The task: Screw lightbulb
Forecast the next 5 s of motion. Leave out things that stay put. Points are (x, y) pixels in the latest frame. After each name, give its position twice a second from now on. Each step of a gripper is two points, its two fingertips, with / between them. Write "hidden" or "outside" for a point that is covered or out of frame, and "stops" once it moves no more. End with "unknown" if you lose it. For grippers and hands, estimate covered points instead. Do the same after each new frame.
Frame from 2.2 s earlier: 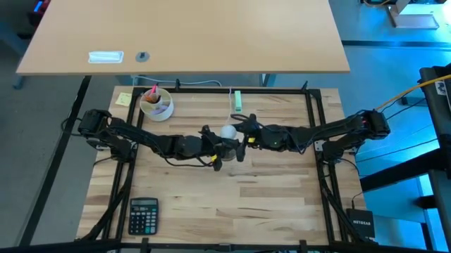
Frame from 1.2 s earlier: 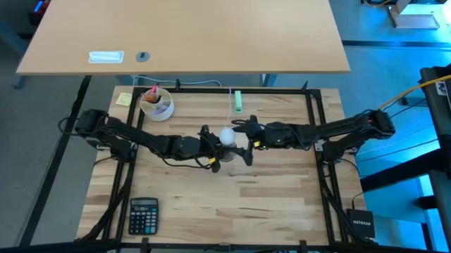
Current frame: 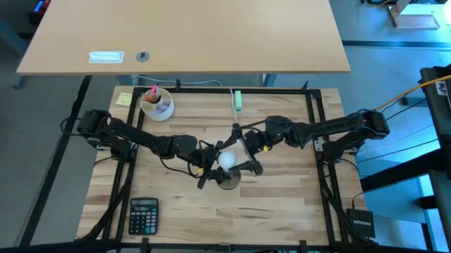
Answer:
white lightbulb: (227, 161) (227, 160) (227, 151) (226, 140) (226, 148) (226, 157) (226, 160) (227, 161) (228, 161) (229, 147) (230, 140)
round lamp base with socket: (228, 176) (229, 176) (228, 167) (227, 155) (227, 163) (226, 172) (226, 175) (226, 176) (226, 177) (227, 164) (227, 155)
robot's left gripper: (234, 171)/(231, 179) (234, 171)/(231, 179) (234, 160)/(233, 169) (230, 142)/(232, 149) (229, 142)/(231, 150) (231, 158)/(230, 166) (231, 178)/(226, 186) (231, 176)/(227, 183) (232, 171)/(229, 179) (234, 156)/(234, 164) (231, 144)/(234, 152)
robot's right gripper: (228, 170)/(219, 151) (228, 170)/(219, 154) (224, 163)/(220, 150) (219, 145)/(223, 133) (219, 151)/(224, 133) (240, 155)/(240, 135) (232, 174)/(221, 155) (228, 175)/(217, 156) (227, 173)/(219, 157) (222, 155)/(223, 141) (221, 145)/(224, 132)

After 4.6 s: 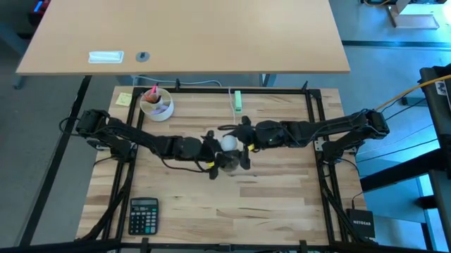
white lightbulb: (229, 144) (230, 139) (228, 144) (229, 153) (230, 139) (229, 149) (227, 156) (226, 147) (225, 138) (225, 139) (225, 154)
round lamp base with socket: (228, 160) (226, 154) (225, 155) (227, 166) (229, 154) (227, 164) (225, 171) (225, 161) (225, 152) (224, 151) (224, 166)
robot's left gripper: (233, 152)/(234, 160) (231, 144)/(234, 152) (230, 146)/(232, 154) (232, 157)/(232, 166) (234, 146)/(234, 154) (234, 161)/(232, 169) (232, 166)/(229, 174) (233, 162)/(231, 170) (230, 142)/(232, 149) (228, 140)/(231, 148) (231, 155)/(230, 163)
robot's right gripper: (222, 151)/(224, 137) (220, 148)/(223, 134) (236, 151)/(238, 133) (248, 158)/(244, 139) (244, 164)/(241, 147) (236, 158)/(227, 140) (234, 167)/(222, 152) (228, 163)/(221, 150) (222, 142)/(225, 130) (221, 147)/(223, 132) (244, 154)/(242, 134)

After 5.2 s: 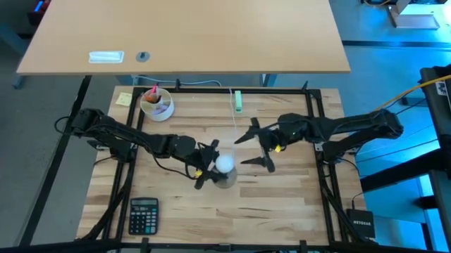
white lightbulb: (225, 164) (224, 159) (224, 155) (223, 146) (223, 138) (223, 148) (221, 165) (224, 166) (225, 165) (224, 149) (223, 142)
round lamp base with socket: (225, 176) (225, 172) (225, 167) (224, 159) (223, 150) (223, 160) (223, 177) (223, 178) (223, 177) (222, 161) (222, 154)
robot's left gripper: (231, 169)/(228, 177) (230, 173)/(227, 181) (230, 171)/(227, 179) (229, 148)/(231, 156) (226, 139)/(230, 147) (226, 142)/(229, 150) (229, 172)/(226, 180) (230, 171)/(227, 180) (230, 171)/(227, 180) (229, 149)/(231, 158) (226, 140)/(229, 148)
robot's right gripper: (242, 162)/(236, 144) (228, 177)/(219, 159) (227, 176)/(219, 162) (220, 151)/(220, 139) (219, 143)/(222, 130) (230, 152)/(231, 132) (234, 166)/(227, 146) (225, 179)/(215, 160) (224, 177)/(217, 164) (217, 155)/(217, 142) (216, 144)/(219, 131)

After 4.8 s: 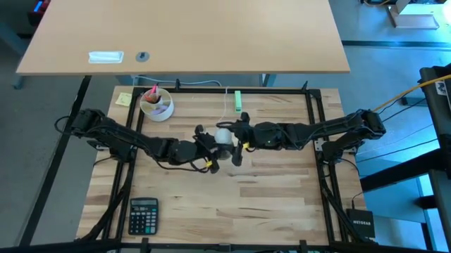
white lightbulb: (223, 138) (223, 149) (223, 160) (223, 168) (223, 166) (223, 163) (223, 156) (222, 145) (225, 145) (230, 148) (235, 151)
round lamp base with socket: (222, 150) (222, 160) (221, 171) (221, 180) (221, 178) (222, 175) (223, 167) (223, 158) (224, 157) (229, 158) (232, 159)
robot's left gripper: (226, 140)/(229, 147) (226, 140)/(229, 148) (230, 162)/(229, 171) (229, 173)/(226, 181) (229, 170)/(227, 179) (230, 169)/(228, 178) (230, 157)/(230, 165) (228, 146)/(230, 154) (227, 146)/(229, 154) (230, 150)/(233, 158) (236, 151)/(238, 158)
robot's right gripper: (216, 142)/(220, 130) (219, 149)/(222, 129) (243, 160)/(240, 139) (237, 170)/(230, 150) (229, 177)/(221, 158) (225, 176)/(219, 163) (220, 164)/(218, 152) (218, 152)/(220, 140) (229, 161)/(229, 144) (242, 166)/(240, 150) (244, 166)/(244, 151)

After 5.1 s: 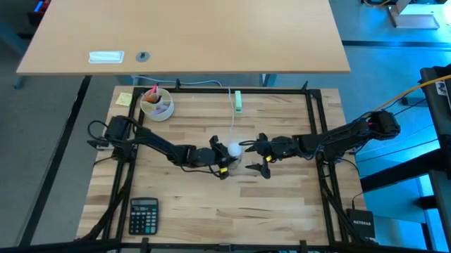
robot's left gripper: (235, 152)/(238, 159) (234, 152)/(237, 160) (223, 148)/(226, 160) (217, 136)/(220, 148) (219, 135)/(223, 147) (229, 141)/(229, 153) (235, 143)/(232, 155) (236, 144)/(230, 155) (237, 143)/(231, 154) (234, 142)/(230, 154) (228, 136)/(226, 149)
robot's right gripper: (244, 166)/(245, 151) (246, 166)/(246, 152) (246, 163)/(248, 149) (240, 161)/(240, 148) (234, 163)/(233, 153) stops

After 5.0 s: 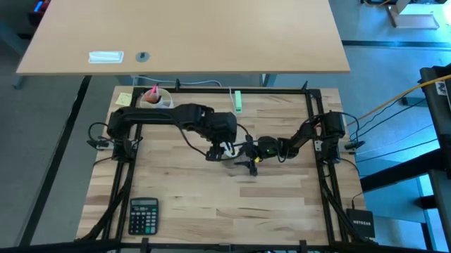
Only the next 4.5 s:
robot's left gripper: (228, 136)/(226, 149) (229, 134)/(227, 148) (228, 132)/(228, 151) (233, 139)/(232, 156) (237, 143)/(233, 159) (235, 145)/(232, 159) (232, 143)/(235, 154) (233, 144)/(242, 153) (235, 139)/(238, 153) (237, 140)/(234, 154)

